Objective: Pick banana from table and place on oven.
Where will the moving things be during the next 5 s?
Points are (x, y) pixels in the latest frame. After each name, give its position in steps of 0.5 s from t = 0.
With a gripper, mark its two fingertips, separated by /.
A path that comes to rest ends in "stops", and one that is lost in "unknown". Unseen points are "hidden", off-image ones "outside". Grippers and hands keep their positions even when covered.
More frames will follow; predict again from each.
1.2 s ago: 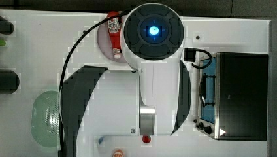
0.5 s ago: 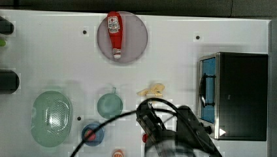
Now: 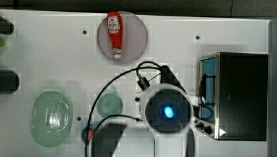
peeled yellow banana: (153, 91) (153, 91) hidden hidden hidden hidden (156, 80) (204, 82) (236, 92) (255, 102) (247, 101)
gripper: (161, 109)/(146, 87) (157, 105)/(145, 89) (158, 103)/(148, 87) (156, 98)/(149, 86) (150, 95)/(146, 89) (151, 93)/(146, 86) (158, 87)/(151, 76) (197, 86)/(190, 75) (255, 102)/(249, 93) (264, 108)/(258, 100) (258, 106)/(245, 90)

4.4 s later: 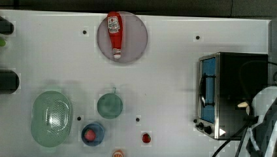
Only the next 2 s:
peeled yellow banana: (256, 103) (248, 101) (241, 100) (238, 99) hidden
gripper: (263, 110)/(257, 102) (258, 106)/(246, 92) (259, 107)/(241, 90) (237, 102)/(217, 81) (177, 95)/(158, 68)

